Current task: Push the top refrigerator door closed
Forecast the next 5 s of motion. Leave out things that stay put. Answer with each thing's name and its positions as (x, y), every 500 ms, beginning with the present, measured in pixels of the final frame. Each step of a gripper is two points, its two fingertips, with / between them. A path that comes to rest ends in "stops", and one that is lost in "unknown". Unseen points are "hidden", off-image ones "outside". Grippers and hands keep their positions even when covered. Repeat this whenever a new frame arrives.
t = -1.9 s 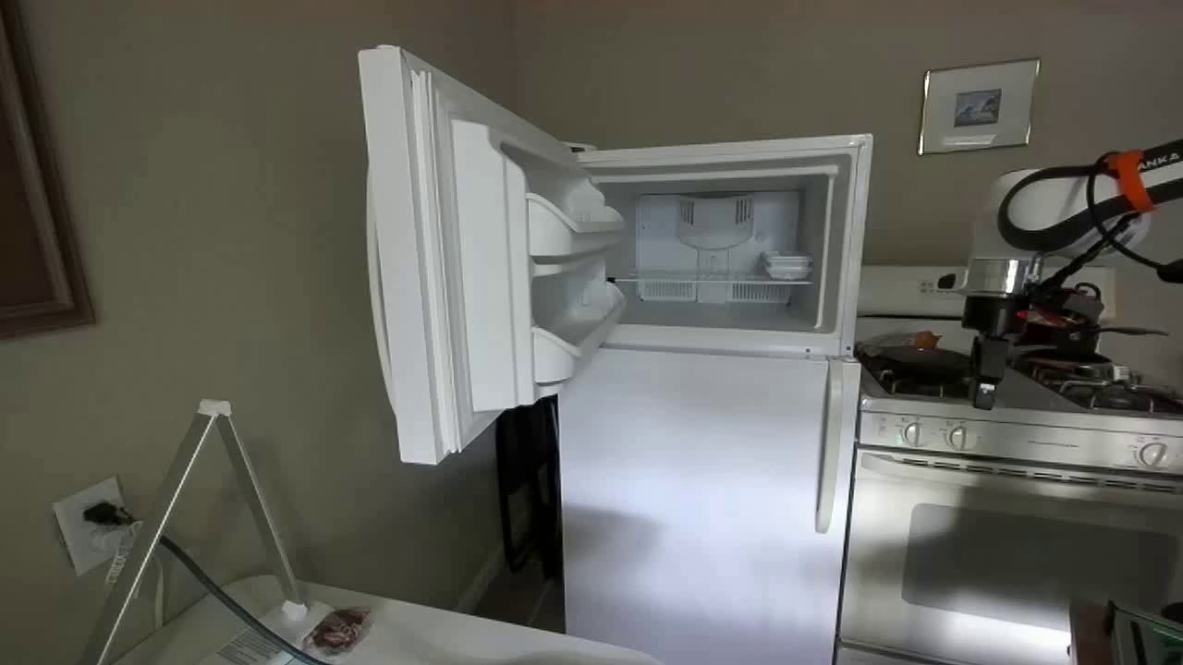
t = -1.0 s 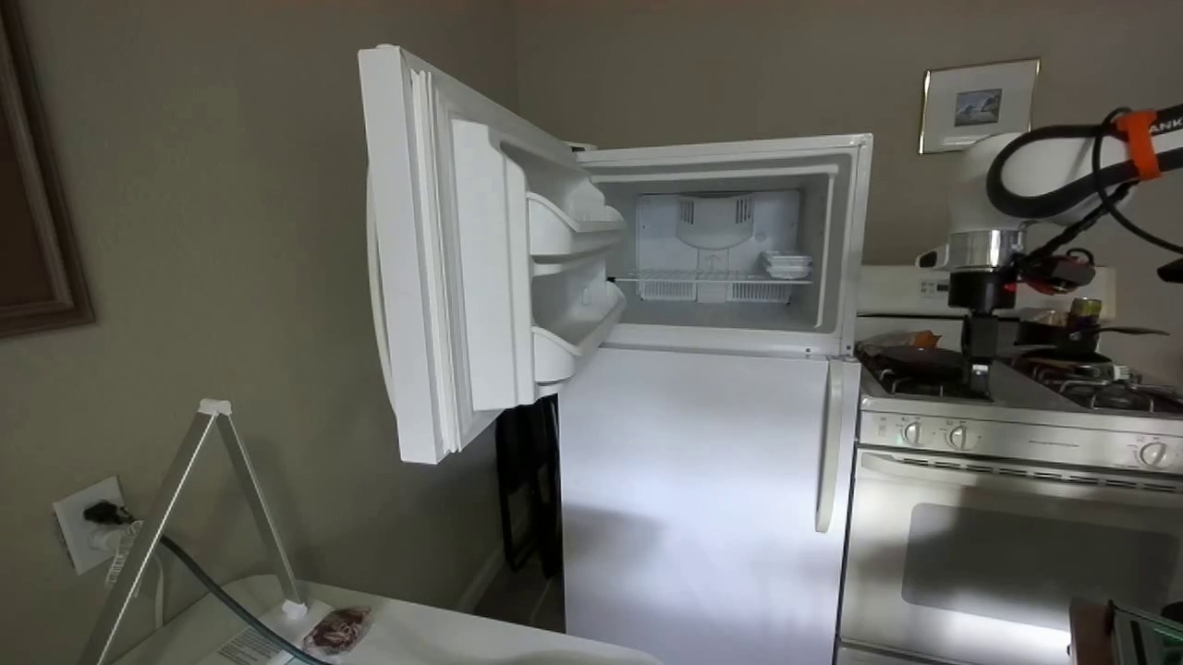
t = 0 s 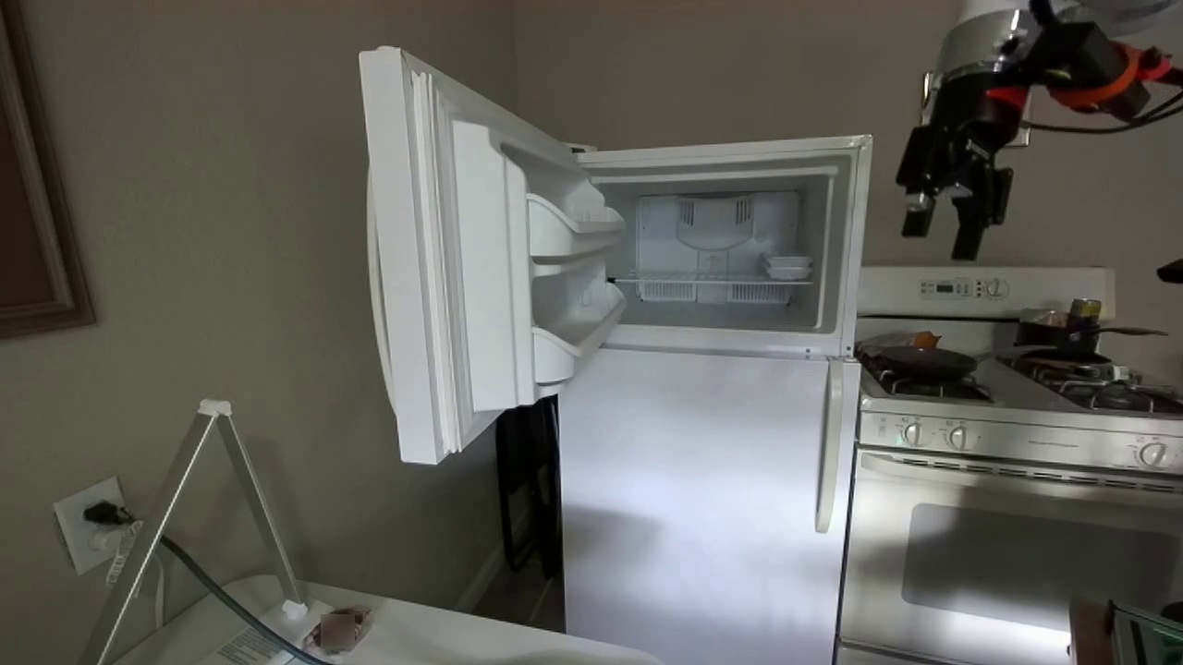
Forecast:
gripper: (958, 261)/(913, 240) (842, 206)/(792, 170) (840, 204)/(791, 168) (777, 192)/(718, 146) (709, 178)/(654, 133) (701, 170)/(647, 127) (684, 189)/(632, 149) (672, 221)/(618, 189) (643, 235)/(588, 203) (623, 238)/(570, 208) (627, 253)/(572, 227)

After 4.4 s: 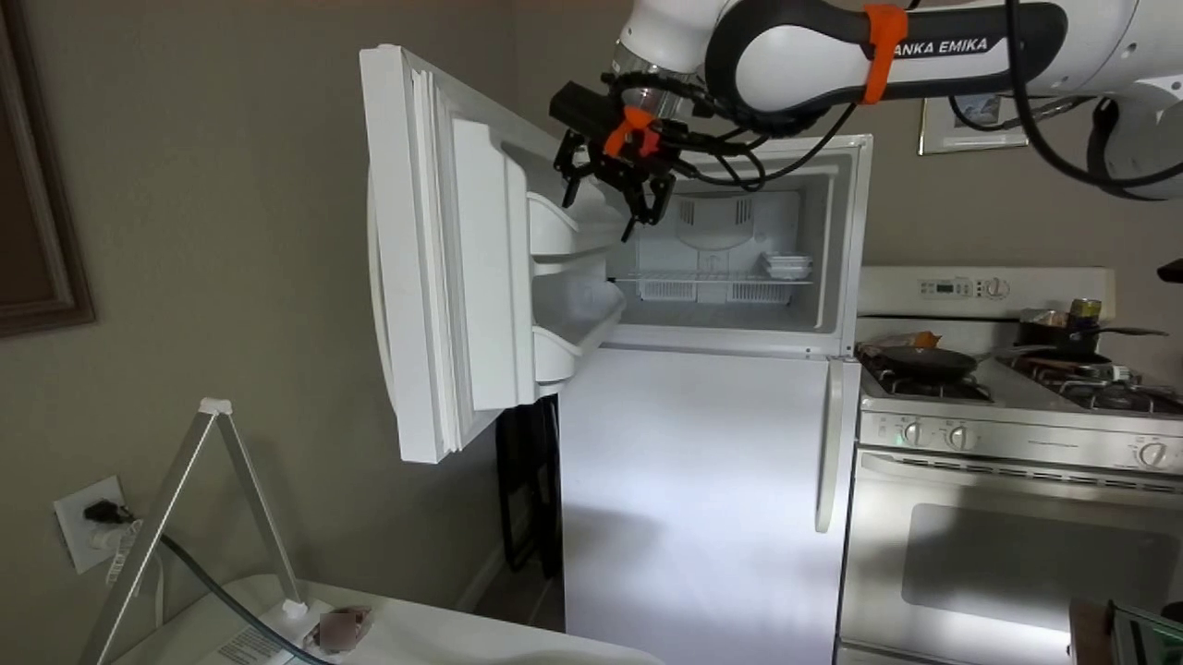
white freezer door: (484, 257) (500, 257) (516, 257) (543, 257) (615, 252) (659, 250) (687, 248) (711, 246) stops
gripper: (624, 236)/(570, 205) (626, 252)/(572, 225) (651, 254)/(595, 235) (695, 239)/(639, 227) (776, 189)/(723, 178) (890, 139)/(825, 139) (1005, 102)/(928, 111) (1061, 93)/(973, 109) (921, 146)/(853, 136) (861, 207)/(806, 193) (836, 208)/(788, 196)

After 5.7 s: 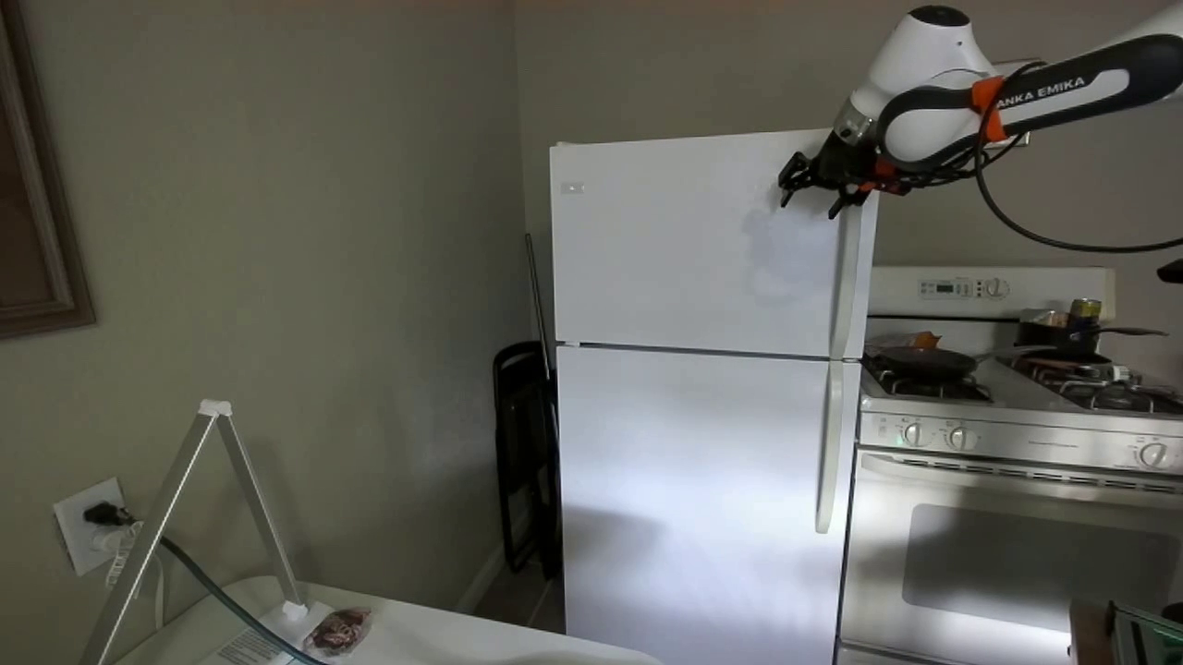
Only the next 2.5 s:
gripper: (828, 215)/(784, 205) (837, 211)/(792, 204) (825, 213)/(801, 211) (802, 211)/(802, 211) (801, 212)/(801, 212) (806, 221)/(805, 221)

